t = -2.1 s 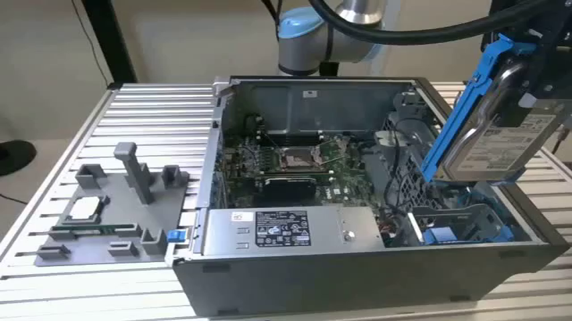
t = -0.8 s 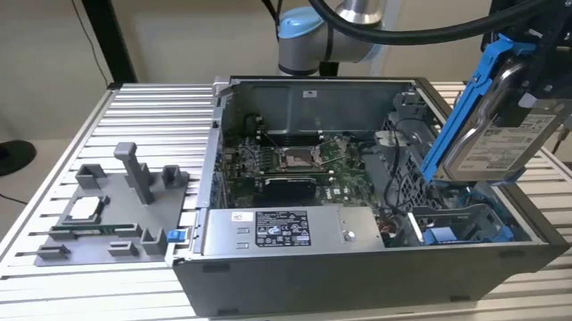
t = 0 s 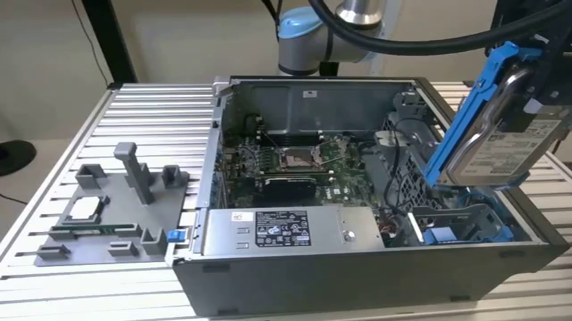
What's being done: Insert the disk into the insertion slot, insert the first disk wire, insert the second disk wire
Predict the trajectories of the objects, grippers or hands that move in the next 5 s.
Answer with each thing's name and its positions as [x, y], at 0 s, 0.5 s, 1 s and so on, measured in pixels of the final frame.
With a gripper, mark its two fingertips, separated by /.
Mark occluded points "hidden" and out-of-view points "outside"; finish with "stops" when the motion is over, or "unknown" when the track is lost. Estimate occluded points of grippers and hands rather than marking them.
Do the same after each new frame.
hard disk in blue caddy: [499, 124] [503, 132] [505, 141] [504, 150] [501, 157] [496, 164] [492, 168] [488, 172] [484, 176] [480, 180] [476, 185]
gripper: [499, 119]/[499, 119] [505, 126]/[505, 126] [511, 138]/[511, 138] [508, 147]/[508, 147] [504, 153]/[504, 153] [498, 159]/[498, 159] [493, 164]/[493, 164] [490, 165]/[490, 165] [487, 167]/[487, 167] [483, 172]/[483, 172] [479, 177]/[479, 177]

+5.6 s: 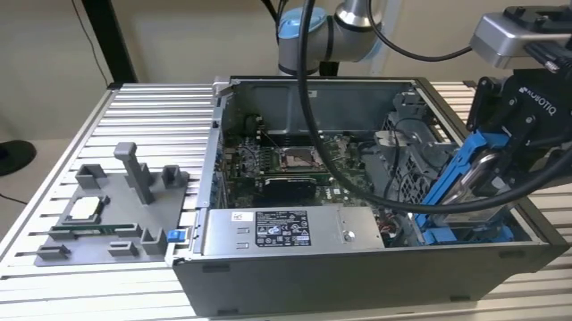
hard disk in blue caddy: [471, 190] [463, 201] [456, 212] [448, 223] [440, 234] [439, 237] stops
gripper: [475, 181]/[475, 181] [472, 185]/[472, 185] [470, 187]/[470, 187] [470, 188]/[470, 188] [459, 154]/[498, 212] [459, 154]/[498, 212] [458, 154]/[497, 212] [458, 154]/[495, 212] [459, 155]/[491, 213] [459, 156]/[488, 213] [458, 156]/[484, 213]

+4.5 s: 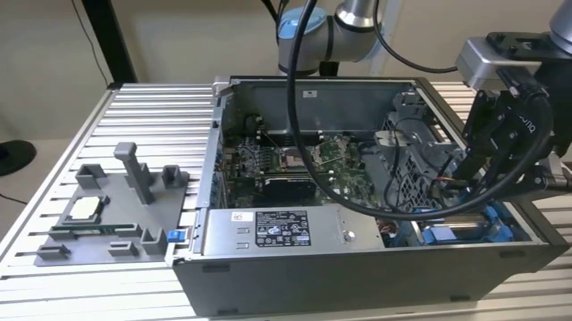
gripper: [459, 156]/[488, 213] [458, 156]/[484, 213] [461, 154]/[487, 210] [460, 152]/[485, 207] [459, 152]/[482, 206] [458, 152]/[479, 206] [455, 152]/[475, 205] stops

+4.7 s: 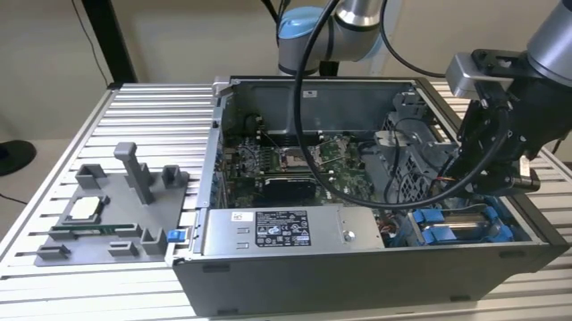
gripper: [453, 154]/[471, 206] [453, 154]/[471, 206] [453, 154]/[470, 206] [456, 183]/[456, 183] [456, 183]/[456, 183] [456, 183]/[456, 183] [458, 183]/[458, 183] [460, 184]/[460, 184] [465, 187]/[465, 187] [469, 188]/[469, 188] [470, 191]/[470, 191]

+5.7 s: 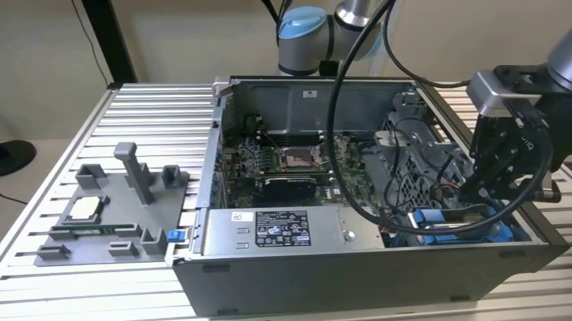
gripper: [469, 194]/[469, 194] [472, 195]/[472, 195] [474, 196]/[474, 196] [475, 198]/[475, 198] [474, 200]/[474, 200] [474, 201]/[474, 201] stops

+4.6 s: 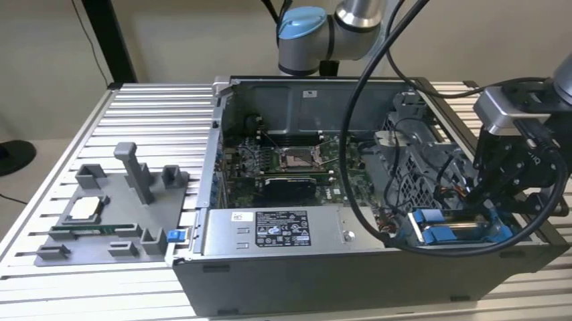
gripper: [474, 204]/[474, 204] [473, 205]/[473, 205] [473, 205]/[473, 205] [472, 206]/[472, 206] [471, 208]/[471, 208] [471, 208]/[471, 208] [463, 178]/[493, 232] [468, 170]/[500, 225] [476, 159]/[510, 215] [480, 153]/[515, 209] [482, 153]/[518, 208]

